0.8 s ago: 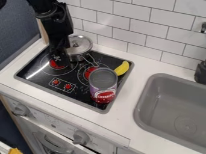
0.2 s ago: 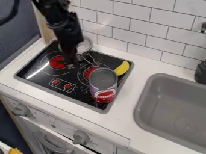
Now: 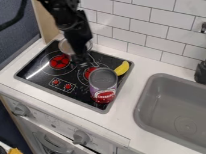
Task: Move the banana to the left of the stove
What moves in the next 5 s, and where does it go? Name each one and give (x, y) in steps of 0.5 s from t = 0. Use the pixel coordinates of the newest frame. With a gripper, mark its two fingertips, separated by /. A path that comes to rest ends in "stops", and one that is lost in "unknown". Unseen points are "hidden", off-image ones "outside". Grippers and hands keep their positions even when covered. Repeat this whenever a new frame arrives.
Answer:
yellow toy banana: (122, 68) (122, 68) (122, 68) (122, 68) (121, 69) (120, 68) (116, 60) (103, 50) (60, 44) (39, 50) (36, 59)
black robot gripper: (76, 55)/(83, 67) (92, 46)/(105, 60) (103, 46)/(121, 56) (114, 59)/(130, 68) (116, 66)/(129, 73) (117, 68)/(127, 74) (115, 58)/(124, 64) (104, 48)/(114, 53) (60, 41)/(71, 47) (38, 47)/(49, 52) (34, 58)/(45, 61)

